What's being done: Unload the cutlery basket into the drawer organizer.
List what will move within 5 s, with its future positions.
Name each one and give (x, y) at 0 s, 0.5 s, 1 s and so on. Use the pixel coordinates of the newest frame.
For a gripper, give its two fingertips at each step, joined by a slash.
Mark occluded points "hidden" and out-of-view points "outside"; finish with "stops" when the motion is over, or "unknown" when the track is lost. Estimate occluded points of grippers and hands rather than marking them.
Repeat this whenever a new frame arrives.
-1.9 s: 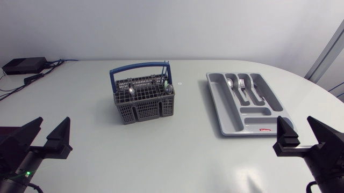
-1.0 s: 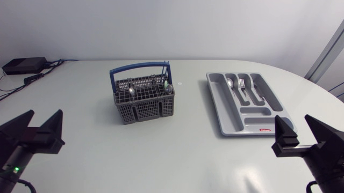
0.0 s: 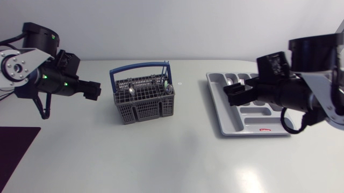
gray cutlery basket with blue handle: (144, 96) (144, 96) (144, 96) (144, 96) (145, 96) (147, 96) (144, 104) (146, 108) (149, 110) stops
metal teaspoon: (133, 96) (133, 96) (133, 96) (134, 97) (135, 97) (136, 97) (132, 103) (133, 107) (136, 110) stops
metal teaspoon: (169, 94) (169, 94) (169, 94) (169, 95) (168, 97) (170, 97) (166, 109) (169, 114) (173, 116) stops
white plastic spoon: (168, 93) (168, 93) (168, 93) (168, 93) (169, 93) (170, 93) (167, 105) (170, 110) (174, 112) stops
light green spoon: (166, 89) (166, 89) (166, 89) (167, 89) (168, 89) (170, 90) (168, 101) (171, 105) (174, 107) stops
robot's left gripper: (81, 93)/(102, 98) (97, 98)/(105, 99) (111, 105)/(114, 105) (114, 104)/(117, 104) (115, 103)/(118, 103) (119, 102)/(121, 102) (116, 108)/(119, 108) (119, 115)/(122, 116) (116, 117)/(120, 118) (98, 104)/(107, 106) (127, 109)/(135, 112)
robot's right gripper: (221, 91)/(244, 84) (197, 93)/(204, 89) (179, 89)/(179, 89) (162, 99)/(162, 99) (184, 89)/(184, 89) (177, 95)/(177, 95) (172, 111)/(172, 111) (180, 116)/(180, 116) (184, 116)/(189, 113) (199, 104)/(215, 94) (200, 112)/(216, 102)

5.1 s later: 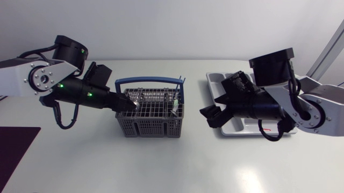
gray cutlery basket with blue handle: (150, 110) (150, 110) (150, 110) (149, 109) (144, 108) stops
metal teaspoon: (137, 111) (137, 111) (137, 111) (137, 108) (132, 104) (126, 97) (132, 93) (158, 102) (178, 126) (182, 132) (183, 134)
metal teaspoon: (174, 117) (174, 117) (174, 117) (172, 116) (165, 115) (163, 116) (163, 116) (163, 116) hidden hidden hidden
white plastic spoon: (175, 113) (175, 113) (175, 113) (173, 112) (167, 112) (166, 113) (166, 113) (166, 113) hidden hidden hidden
light green spoon: (175, 107) (175, 107) (175, 107) (174, 107) (168, 107) stops
robot's left gripper: (129, 109)/(136, 111) (136, 108)/(142, 110) (138, 110)/(141, 111) (139, 107)/(140, 107) (133, 101)/(133, 101) (125, 92)/(125, 93) (120, 75)/(121, 75) (154, 102)/(154, 103) (176, 130)/(176, 131) (180, 137)/(180, 138) (181, 140)/(181, 140)
robot's right gripper: (200, 113)/(216, 102) (200, 113)/(217, 102) (201, 115)/(217, 104) (200, 114)/(216, 103) (199, 116)/(215, 105) (196, 118)/(212, 106) (195, 109)/(212, 88) (187, 141)/(197, 110) (186, 151)/(190, 125) (183, 147)/(184, 131) (181, 145)/(181, 139)

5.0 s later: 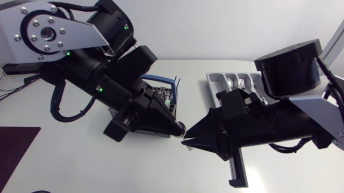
metal teaspoon: (183, 134) (184, 134) (196, 130) (240, 122) (270, 121) (268, 124) (262, 129) (260, 127) stops
robot's left gripper: (181, 140)/(181, 140) (180, 139)/(180, 140) (171, 84)/(175, 94) (155, 94)/(162, 112) (159, 102)/(164, 122) (159, 109)/(163, 130) (160, 111)/(163, 132) (163, 120)/(159, 145) (167, 108)/(160, 126) (167, 111)/(160, 123) (164, 113)/(160, 119)
robot's right gripper: (181, 145)/(181, 139) (180, 143)/(180, 143) (190, 140)/(190, 140) (243, 126)/(243, 126) (271, 126)/(271, 126) (266, 124)/(266, 124) (266, 130)/(267, 116) (267, 128)/(273, 103) (257, 145)/(263, 120) (252, 152)/(258, 126) (249, 156)/(255, 129)

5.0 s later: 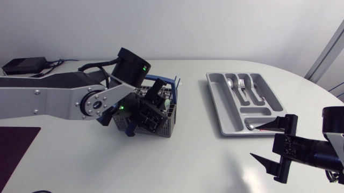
metal teaspoon: hidden hidden (162, 112) (167, 93) (193, 86) (211, 102) (222, 106) (225, 110) (225, 110) (223, 114) (241, 125)
robot's left gripper: (164, 113)/(160, 119) (163, 114)/(163, 115) (160, 108)/(160, 108) (162, 89)/(162, 89) (185, 76)/(185, 76) (199, 93)/(199, 93) (207, 97)/(208, 97) (210, 100)/(210, 100) (210, 101)/(210, 101) (195, 76)/(213, 86) (167, 88)/(174, 110)
robot's right gripper: (249, 156)/(255, 129) (247, 158)/(252, 131) (244, 160)/(249, 133) (242, 159)/(249, 131) (233, 141)/(249, 115) (224, 124)/(240, 105) (217, 111)/(226, 101) (216, 107)/(220, 103) (217, 106)/(219, 105) (218, 114)/(219, 114) (239, 124)/(239, 124)

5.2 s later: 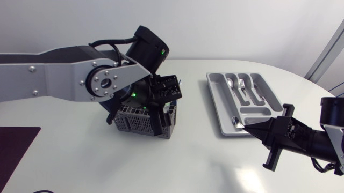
metal teaspoon: (248, 129) (261, 120) (264, 122) (263, 127) (264, 128) (264, 128) (264, 128) (264, 128) (264, 128) (264, 128) hidden
white plastic spoon: (166, 114) (166, 114) (166, 114) hidden hidden hidden hidden (166, 109) (168, 94) (180, 87) (198, 91)
robot's left gripper: (165, 100)/(169, 122) (161, 95)/(166, 116) (160, 95)/(165, 116) (161, 103)/(165, 119) (164, 107)/(166, 115) (165, 110)/(167, 115) (167, 110)/(167, 111) (166, 98)/(166, 98) (165, 82)/(165, 82) (172, 69)/(172, 69) (189, 80)/(189, 80)
robot's right gripper: (242, 129)/(243, 128) (258, 121)/(258, 120) (262, 126)/(262, 125) (263, 128)/(263, 113) (263, 135)/(265, 115) (263, 140)/(266, 119) (263, 143)/(267, 121) (263, 145)/(267, 123) (261, 138)/(268, 114) (240, 121)/(255, 96) (214, 112)/(229, 94)

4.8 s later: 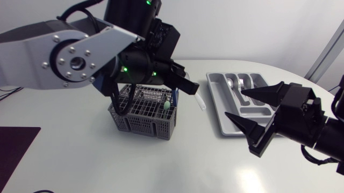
white plastic spoon: (194, 91) (204, 90) (205, 92) (207, 94) (209, 95) (215, 99) (235, 109) (255, 117) (265, 116) (275, 116) (281, 115)
robot's left gripper: (184, 80)/(184, 80) (194, 81)/(194, 81) (196, 84)/(196, 84) (198, 85)/(198, 85) (199, 86)/(199, 86) (189, 73)/(201, 76) (163, 72)/(175, 84) (165, 100)/(171, 114) (162, 104)/(167, 115) (167, 106)/(170, 110) (171, 109)/(171, 109)
robot's right gripper: (223, 114)/(240, 92) (207, 105)/(220, 92) (204, 99)/(213, 90) (202, 96)/(206, 91) (204, 95)/(205, 94) (200, 104)/(201, 103) (234, 107)/(235, 106) (256, 114)/(256, 113) (269, 112)/(269, 111) (277, 114)/(277, 113) (269, 118)/(269, 117)

